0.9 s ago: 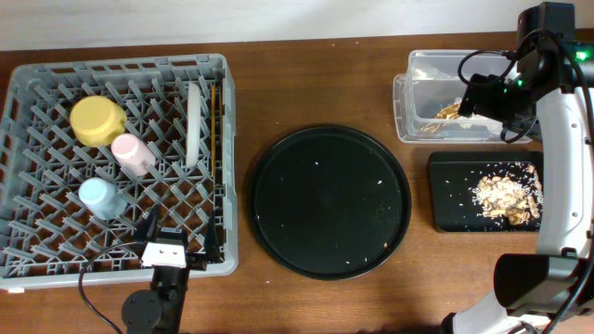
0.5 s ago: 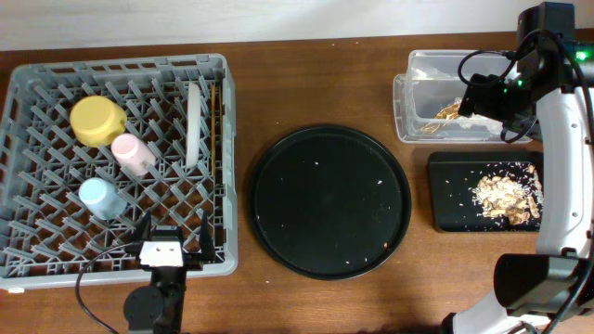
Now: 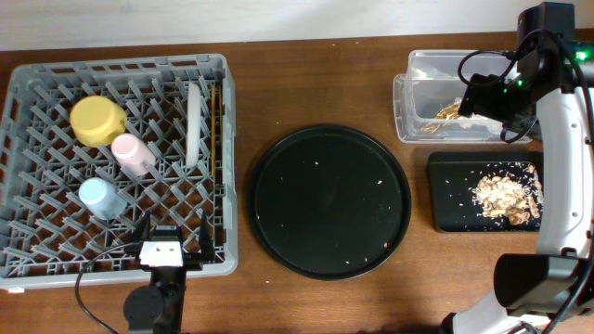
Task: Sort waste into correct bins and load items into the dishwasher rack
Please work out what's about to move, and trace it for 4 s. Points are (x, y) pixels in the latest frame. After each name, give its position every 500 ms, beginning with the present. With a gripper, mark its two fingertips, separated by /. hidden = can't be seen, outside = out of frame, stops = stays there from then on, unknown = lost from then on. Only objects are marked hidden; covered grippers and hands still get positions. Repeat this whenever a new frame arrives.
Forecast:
robot's right gripper: (469, 111)/(521, 128) (469, 111)/(521, 128) (498, 88)/(556, 109) (457, 150)/(512, 160) (424, 196)/(469, 192) (415, 199)/(462, 192) (412, 205)/(460, 197) stops

